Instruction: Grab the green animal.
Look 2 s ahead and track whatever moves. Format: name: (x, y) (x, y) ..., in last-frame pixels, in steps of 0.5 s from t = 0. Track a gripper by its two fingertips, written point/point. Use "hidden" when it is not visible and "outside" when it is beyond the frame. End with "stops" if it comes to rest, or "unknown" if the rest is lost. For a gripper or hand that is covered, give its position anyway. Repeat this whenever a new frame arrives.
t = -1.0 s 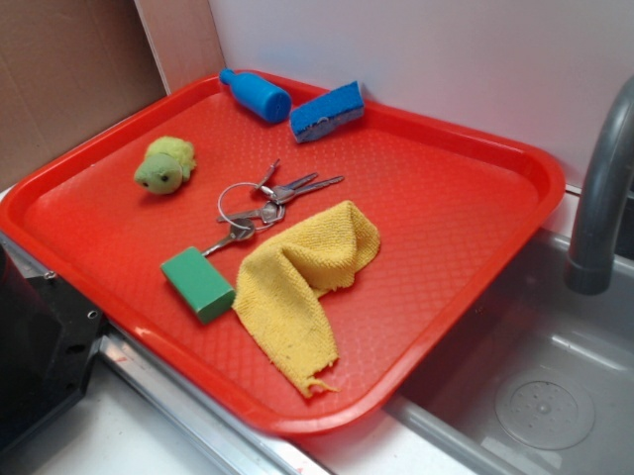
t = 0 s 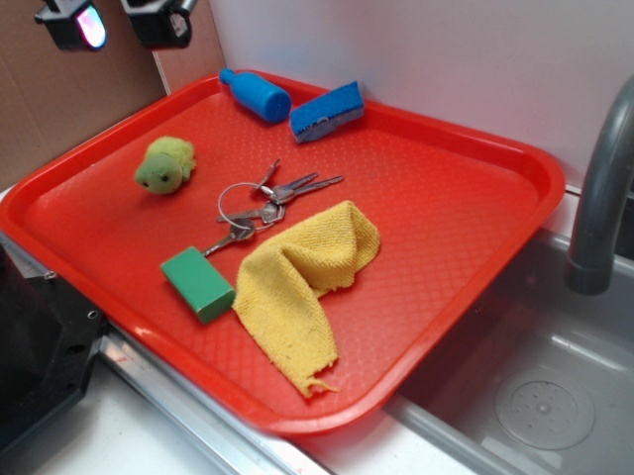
green plush turtle: (165, 165) (165, 165) (165, 165) (127, 138) (105, 78)
robot's right gripper: (102, 29)/(170, 25) (107, 91)/(179, 79) (134, 142)/(201, 133) (86, 201)/(143, 198) (105, 99)/(154, 99)

